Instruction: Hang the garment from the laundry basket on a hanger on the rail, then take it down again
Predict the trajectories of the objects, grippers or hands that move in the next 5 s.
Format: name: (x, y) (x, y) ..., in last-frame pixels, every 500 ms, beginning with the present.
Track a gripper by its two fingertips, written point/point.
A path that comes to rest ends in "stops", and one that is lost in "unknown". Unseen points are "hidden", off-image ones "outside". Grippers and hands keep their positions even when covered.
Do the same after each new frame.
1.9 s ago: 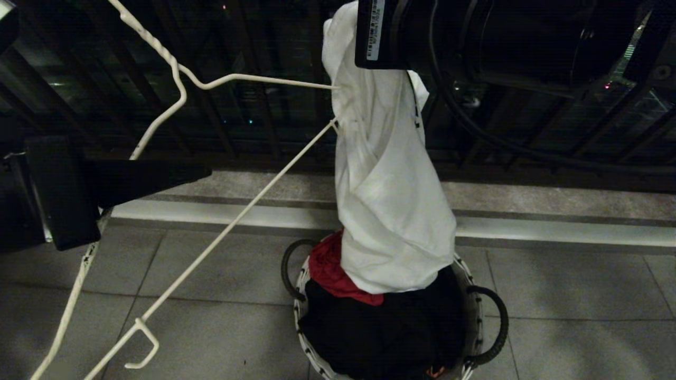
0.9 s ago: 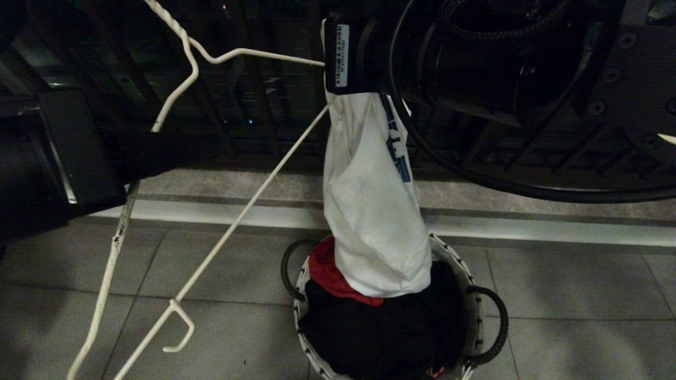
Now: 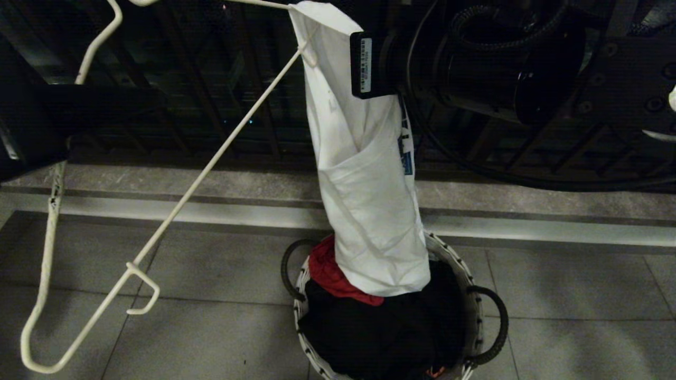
white T-shirt with blue print: (365, 158) (366, 160) (367, 171) (368, 175) (363, 169) (358, 167) (359, 181) (362, 209) (365, 236) (364, 242) (362, 244)
white wire hanger: (146, 116) (163, 123) (205, 137) (213, 125) (185, 105) (156, 102) (138, 113) (123, 127) (108, 141) stops
robot's left gripper: (154, 91)/(158, 88) (168, 101)/(173, 99) (218, 127)/(223, 125) (224, 112)/(228, 109) (184, 82)/(188, 79) (161, 61)/(164, 56) (176, 103)/(179, 99) (178, 204)/(182, 205) (74, 159)/(75, 160) (66, 155)/(67, 155) (72, 157)/(73, 157)
robot's right gripper: (354, 58)/(356, 58) (354, 50)/(356, 50) (308, 64)/(311, 63) (281, 78)/(284, 77) (314, 105)/(316, 104) (347, 113)/(349, 112) (351, 132)/(353, 131) (372, 146)/(375, 145) (378, 210)/(380, 209) (369, 239)/(376, 235) (361, 261)/(394, 235)

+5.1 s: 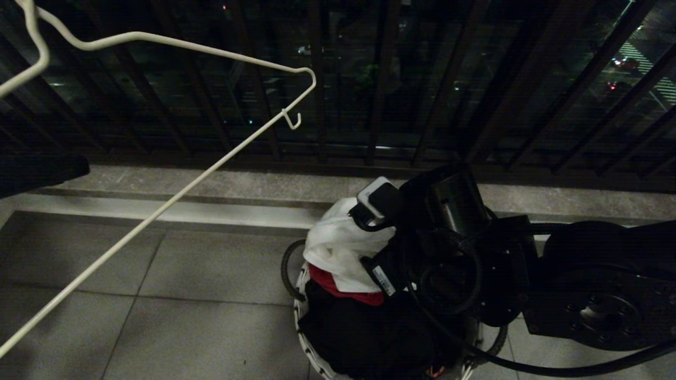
robot's right gripper: (359, 261)/(394, 230) (359, 255)/(399, 212) (362, 265)/(402, 217) (379, 241)/(402, 215) (382, 210)/(383, 209) (380, 194)/(380, 194) (375, 206)/(376, 206) (367, 221)/(392, 198) (366, 239)/(401, 203) (371, 233)/(410, 195) (385, 203)/(391, 198)

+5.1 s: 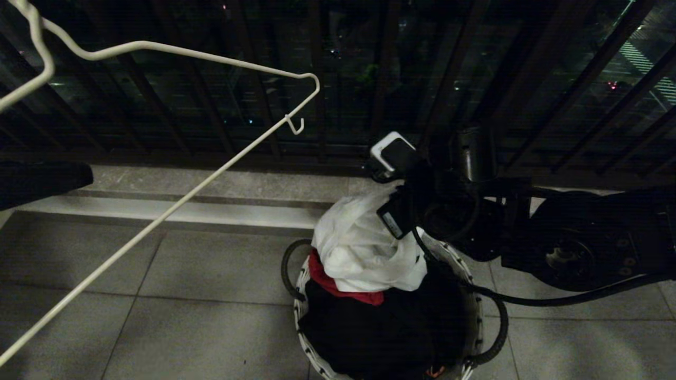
white T-shirt with blue print: (369, 242) (370, 221) (370, 205) (371, 196) (370, 187) (369, 180) (368, 177) (365, 180) (359, 180) (350, 173) (347, 169)
white wire hanger: (111, 153) (129, 188) (188, 220) (240, 208) (252, 194) (257, 180) (269, 181) (283, 188) (288, 177) (290, 161) (290, 150)
robot's left gripper: (76, 167)/(77, 168) (92, 201)/(93, 203) (173, 249)/(176, 253) (245, 235)/(250, 238) (254, 203)/(259, 204) (268, 175)/(273, 175) (287, 190)/(292, 191) (301, 197)/(306, 197) (308, 176)/(312, 175) (306, 151)/(311, 151) (293, 116)/(298, 115)
robot's right gripper: (386, 193)/(387, 192) (391, 145)/(392, 144) (394, 114)/(395, 113) (382, 94)/(384, 93) (375, 80)/(377, 79) (359, 71)/(361, 69) (357, 65)/(359, 64) (336, 71)/(338, 70) (290, 84)/(292, 83) (265, 107)/(268, 105) (293, 134)/(296, 132)

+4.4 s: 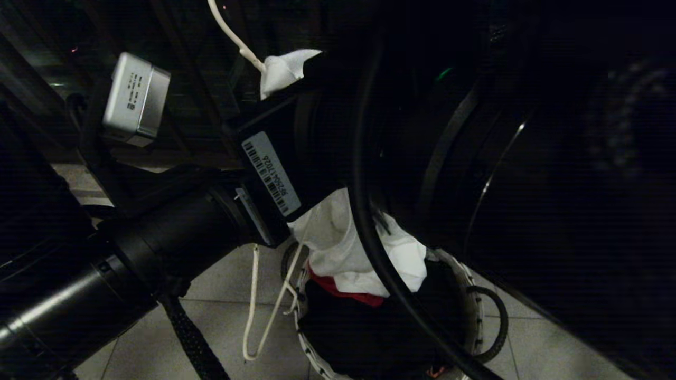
white T-shirt with blue print: (351, 174) (348, 170) (345, 165) (341, 167) (334, 165) (323, 146) (326, 147) (315, 156) (326, 198) (356, 242) (406, 274)
white wire hanger: (290, 164) (290, 153) (290, 142) (289, 138) (282, 132) (276, 112) (264, 129) (226, 163) (217, 236) (241, 295) (306, 313)
robot's left gripper: (307, 157)/(311, 156) (295, 119)/(299, 118) (297, 124)/(302, 123) (291, 118)/(295, 117) (286, 114)/(291, 113) (277, 103)/(281, 102) (272, 137)/(275, 137) (220, 185)/(216, 187) (129, 354)/(105, 376) outside outside
robot's right gripper: (262, 100)/(265, 98) (288, 131)/(291, 129) (303, 144)/(306, 142) (288, 163)/(291, 160) (280, 176)/(289, 167) (305, 208)/(371, 147) (409, 183)/(487, 122) (487, 187)/(568, 128) (563, 168)/(593, 147) (621, 114)/(622, 112) (555, 99)/(572, 72)

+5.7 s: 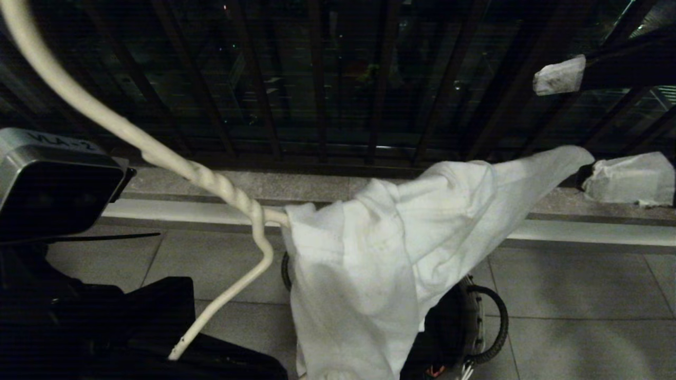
white T-shirt with blue print: (401, 262) (390, 263) (379, 263) (368, 267) (372, 284) (387, 293) (411, 284) (434, 275) (447, 248) (463, 220) (470, 206)
white wire hanger: (306, 296) (304, 290) (303, 284) (301, 280) (308, 285) (318, 281) (337, 250) (356, 219) (395, 174) (430, 136) (446, 114)
robot's left gripper: outside (293, 369)/outside (291, 366)/(286, 379) (290, 363)/(284, 377) (284, 364)/outside (286, 365)/outside (299, 315)/outside (259, 186)/(196, 247) (231, 139)/(156, 126) (222, 156)/(209, 131) (307, 222)/(309, 222)
robot's right gripper: (599, 190)/(539, 89) (442, 228)/(421, 113) (380, 278)/(367, 145) (340, 325)/(333, 173) (332, 264)/(330, 226) (337, 251)/(336, 237) (344, 252)/(343, 239) (378, 222)/(376, 214) (405, 174)/(404, 168) (432, 127)/(433, 122) (448, 112)/(448, 107)

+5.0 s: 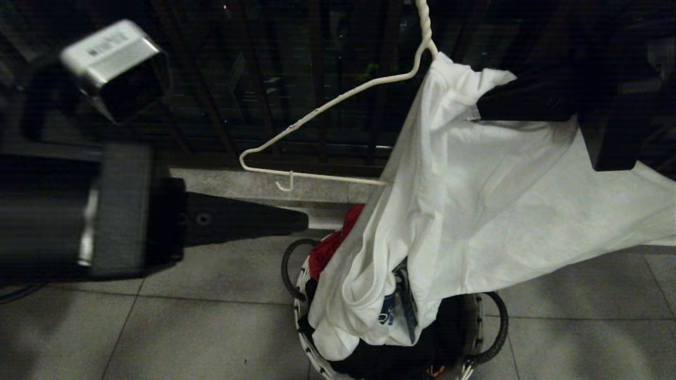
white T-shirt with blue print: (470, 206) (481, 198) (484, 196) (488, 194) (492, 191) (493, 191) (494, 191) (496, 192) (497, 194) (500, 197) (509, 203)
white wire hanger: (446, 114) (457, 108) (461, 106) (468, 103) (478, 99) (480, 99) (482, 98) (491, 99) (500, 100) (510, 103) (526, 111)
robot's left gripper: (307, 222)/(309, 222) (350, 277)/(373, 278) (330, 269)/(384, 270) (324, 266)/(392, 268) (322, 264)/(392, 266) (316, 255)/(389, 254) (313, 250)/(384, 248) (317, 261)/(387, 263) (325, 252)/(364, 251) (330, 238)/(332, 238) (326, 234)/(328, 233)
robot's right gripper: (448, 112)/(448, 107) (459, 106)/(460, 101) (463, 104)/(464, 99) (471, 100)/(472, 95) (479, 95)/(480, 91) (480, 96)/(481, 92) (483, 94)/(484, 90) (487, 92)/(487, 87) (498, 88)/(499, 83) (519, 95)/(518, 91) (546, 94)/(545, 90)

